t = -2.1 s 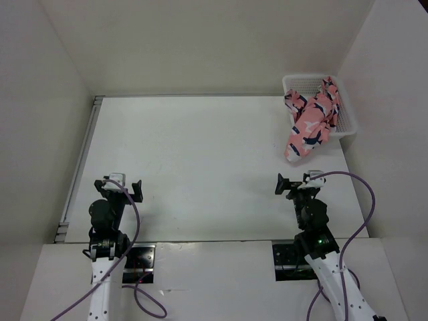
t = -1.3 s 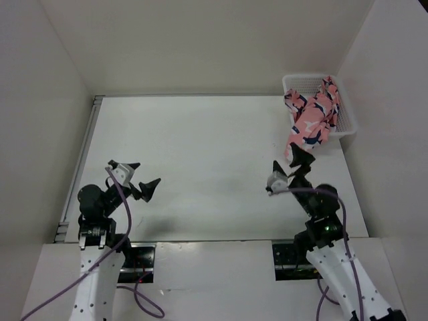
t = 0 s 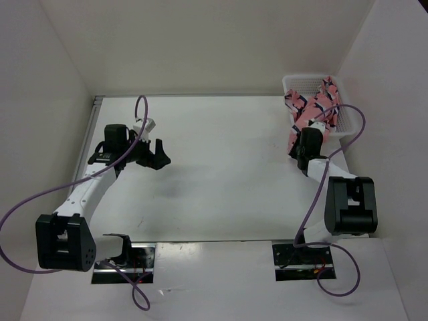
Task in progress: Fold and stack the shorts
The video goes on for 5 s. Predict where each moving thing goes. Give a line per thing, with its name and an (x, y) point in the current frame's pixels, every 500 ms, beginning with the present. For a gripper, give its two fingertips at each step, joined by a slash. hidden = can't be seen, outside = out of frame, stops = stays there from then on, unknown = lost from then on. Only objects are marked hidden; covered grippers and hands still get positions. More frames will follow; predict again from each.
pink shark-print shorts: (312, 118) (312, 112) (298, 91) (232, 98) (218, 136) (217, 136) (217, 136) (219, 140) (220, 143) stops
robot's left gripper: (155, 155)/(170, 161) (155, 151)/(170, 158) (157, 149)/(173, 157) (129, 133)/(149, 139) (130, 142)/(149, 146) (149, 147)/(166, 150) (166, 145)/(179, 150) (168, 162)/(170, 163) (161, 154)/(175, 159) (161, 153)/(175, 158) (161, 150)/(175, 156)
robot's right gripper: (294, 149)/(297, 150) (306, 123)/(306, 123) (321, 30)/(321, 30) (200, 37)/(226, 26) (221, 109)/(235, 103) (239, 146)/(255, 134) (235, 144)/(242, 137) (244, 146)/(244, 146) (234, 149)/(239, 140) (230, 166)/(237, 156) (235, 157)/(235, 157)

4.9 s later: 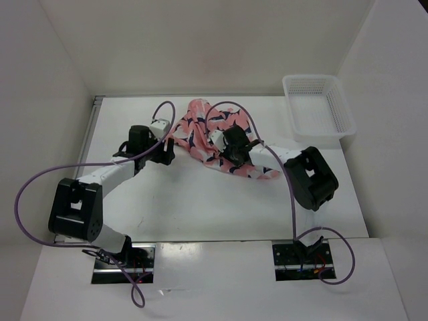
pink shark-print shorts: (220, 142) (223, 151) (222, 165) (222, 166) (222, 165) (220, 153) (201, 90) (189, 115) (172, 124) (176, 148) (185, 151)
robot's left gripper: (160, 151)/(175, 156) (166, 130)/(183, 138) (193, 142)/(207, 151) (194, 125)/(209, 133) (211, 147)/(211, 147) (191, 102)/(191, 102) (125, 52)/(125, 52) (107, 76)/(107, 76) (72, 27)/(72, 27) (137, 71)/(137, 71) (135, 71)/(152, 73)
robot's right gripper: (234, 158)/(234, 158) (246, 172)/(246, 172) (250, 200)/(250, 200) (252, 205)/(252, 205) (250, 199)/(250, 199) (254, 130)/(254, 130) (252, 63)/(252, 63) (238, 93)/(238, 93) (246, 83)/(246, 83) (241, 102)/(241, 102) (240, 95)/(258, 92)

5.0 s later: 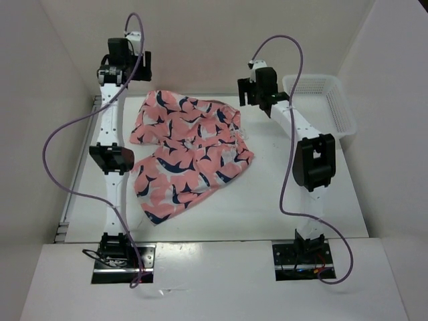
robot's left gripper: (135, 72)/(150, 74) (134, 161)/(146, 162) (131, 160)/(143, 161) (139, 168)/(139, 168) (134, 137)/(144, 137) (139, 176)/(151, 179) (140, 196)/(151, 201) (147, 200)/(147, 200) (142, 209)/(143, 209) (133, 158)/(147, 161) (139, 129)/(151, 130)
robot's right gripper: (241, 99)/(258, 96) (250, 148)/(262, 145) (245, 156)/(257, 153) (248, 157)/(248, 157) (256, 174)/(261, 172) (257, 167)/(264, 158) (253, 185)/(254, 172) (253, 182)/(253, 182) (244, 209)/(243, 205) (237, 165)/(243, 153) (248, 166)/(257, 162)

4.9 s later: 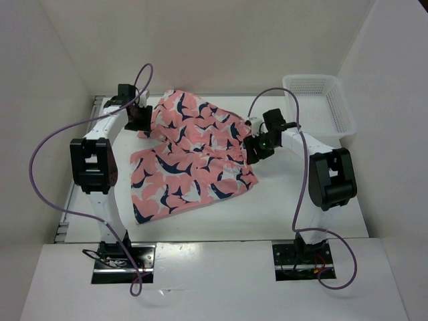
pink shark-print shorts: (187, 158) (187, 158) (185, 161) (186, 171) (186, 172) (186, 172) (186, 172) (186, 171) (187, 167) (186, 166) (182, 161)
robot's left gripper: (138, 130)/(150, 131) (137, 132)/(148, 133) (144, 134)/(144, 134) (128, 146)/(135, 146) (126, 121)/(136, 121) (150, 195)/(161, 205) (146, 219)/(158, 234) (163, 224)/(168, 230) (168, 207)/(168, 207) (165, 200)/(165, 200) (164, 201)/(164, 201)
robot's right gripper: (248, 163)/(256, 159) (249, 180)/(258, 176) (251, 184)/(251, 184) (258, 196)/(260, 193) (252, 146)/(260, 138) (246, 178)/(249, 166) (248, 191)/(250, 178) (250, 190)/(252, 176) (249, 190)/(250, 175) (255, 205)/(251, 190) (245, 200)/(245, 200)

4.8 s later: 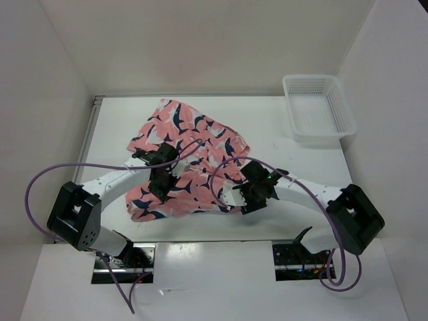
pink shark-print shorts: (185, 165) (180, 157) (185, 146) (194, 133) (194, 128) (193, 128) (193, 128) (192, 127) (187, 142) (182, 167) (182, 171)
robot's left gripper: (164, 201)/(164, 201) (157, 195)/(157, 195) (153, 112)/(153, 112) (183, 84)/(183, 84) (156, 75)/(175, 78) (131, 75)/(152, 77) (123, 108)/(142, 107) (141, 119)/(151, 119) (142, 135)/(142, 135) (135, 183)/(144, 182) (111, 153)/(125, 152)
robot's right gripper: (252, 206)/(247, 194) (241, 198)/(241, 198) (228, 164)/(228, 164) (237, 144)/(237, 144) (242, 136)/(256, 131) (234, 134)/(248, 127) (211, 158)/(220, 144) (217, 161)/(223, 151) (228, 166)/(228, 165) (229, 185)/(231, 170) (228, 145)/(238, 133)

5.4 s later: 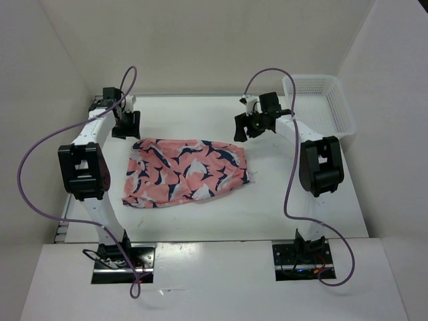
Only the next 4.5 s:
robot's left gripper: (126, 138)/(140, 138) (127, 145)/(140, 144) (122, 149)/(137, 148) (138, 152)/(152, 153) (142, 153)/(143, 153) (138, 149)/(138, 149) (129, 154)/(148, 155) (131, 141)/(151, 142) (148, 143)/(150, 144) (128, 123)/(144, 124)
robot's right gripper: (234, 139)/(246, 134) (233, 141)/(244, 135) (234, 141)/(245, 135) (235, 144)/(246, 137) (233, 150)/(242, 143) (235, 151)/(235, 151) (237, 149)/(237, 149) (237, 151)/(238, 150) (238, 155)/(239, 154) (239, 156)/(239, 155)

